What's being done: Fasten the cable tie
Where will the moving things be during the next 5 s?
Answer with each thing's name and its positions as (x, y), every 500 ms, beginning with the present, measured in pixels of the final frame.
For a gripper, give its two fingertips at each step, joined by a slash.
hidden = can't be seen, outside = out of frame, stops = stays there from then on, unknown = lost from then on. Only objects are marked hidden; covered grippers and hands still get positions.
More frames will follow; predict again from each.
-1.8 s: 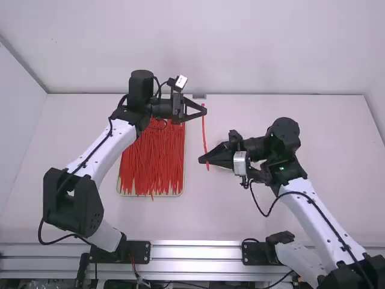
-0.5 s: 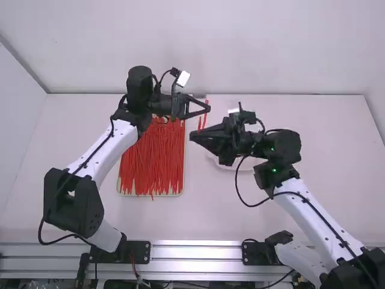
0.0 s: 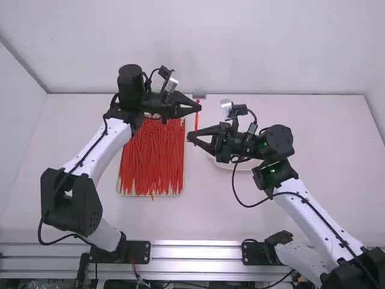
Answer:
robot's left gripper: (201, 107)/(201, 107) (196, 108)/(196, 108) (197, 108)/(197, 108) (203, 112)/(203, 112) (205, 113)/(205, 113) (205, 114)/(205, 114) (205, 112)/(205, 112) (206, 112)/(206, 112) (206, 113)/(206, 113) stops
robot's right gripper: (188, 136)/(188, 136) (182, 141)/(182, 141) (191, 135)/(191, 135) (187, 136)/(187, 136) (190, 133)/(190, 133) (191, 131)/(191, 131) (190, 132)/(190, 132) (190, 132)/(190, 132) (190, 132)/(190, 132) (192, 131)/(192, 131) (193, 129)/(193, 129)

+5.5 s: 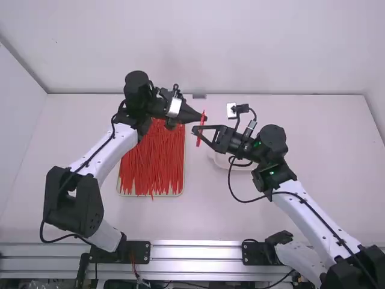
red cable tie: (201, 128) (202, 128) (206, 128) (206, 130) (201, 129) (196, 130) (198, 135) (199, 139) (198, 140) (198, 142) (200, 144)
robot's left gripper: (207, 118)/(207, 118) (207, 120)/(207, 120) (211, 122)/(211, 122) (211, 125)/(211, 125) (205, 123)/(205, 123) (202, 124)/(202, 124) (201, 129)/(201, 129) (205, 132)/(205, 132) (205, 133)/(205, 133) (204, 136)/(204, 136) (202, 148)/(202, 148)
robot's right gripper: (194, 129)/(194, 129) (196, 127)/(196, 127) (200, 126)/(200, 126) (201, 127)/(201, 127) (202, 124)/(201, 124) (204, 120)/(204, 120) (203, 120)/(202, 120) (203, 119)/(203, 119) (199, 120)/(199, 120) (199, 123)/(199, 123) (202, 122)/(202, 122)

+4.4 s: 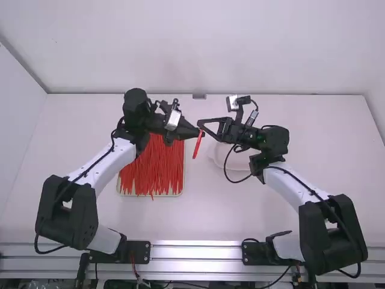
red cable tie: (198, 141) (200, 144) (199, 143) (195, 137) (191, 131) (190, 113) (191, 98) (193, 99) (196, 100) (201, 101) (213, 107)
robot's left gripper: (205, 135)/(205, 135) (203, 146)/(203, 146) (200, 157)/(200, 157) (198, 165)/(198, 165) (188, 162)/(188, 162) (187, 139)/(187, 139) (187, 126)/(187, 126) (188, 127)/(188, 127) (190, 129)/(190, 129) (184, 106)/(179, 138) (181, 109)/(180, 128)
robot's right gripper: (199, 122)/(199, 122) (202, 123)/(202, 123) (207, 114)/(207, 114) (209, 112)/(209, 112) (212, 106)/(210, 105) (202, 120)/(199, 117) (200, 118)/(198, 116) (191, 116)/(190, 113) (185, 114)/(185, 114) (190, 119)/(190, 119) (201, 124)/(201, 124)

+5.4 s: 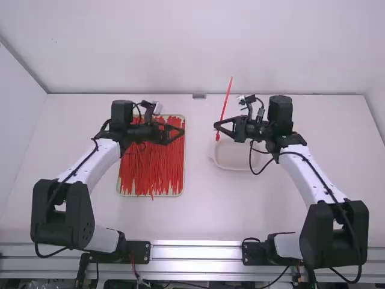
red cable tie: (224, 111) (230, 118) (245, 131) (244, 140) (238, 145) (235, 147) stops
robot's left gripper: (172, 127)/(184, 131) (156, 146)/(177, 146) (150, 151)/(172, 152) (151, 154)/(172, 154) (152, 154)/(174, 155) (148, 155)/(170, 156) (138, 150)/(162, 152) (131, 155)/(157, 159) (134, 162)/(158, 163) (132, 158)/(155, 158) (114, 156)/(132, 156)
robot's right gripper: (214, 125)/(214, 125) (224, 128)/(224, 128) (243, 138)/(243, 138) (240, 146)/(240, 146) (233, 146)/(249, 145) (232, 145)/(256, 142) (239, 142)/(266, 137) (238, 143)/(265, 138) (237, 146)/(264, 142) (241, 144)/(267, 141) (268, 152)/(288, 152)

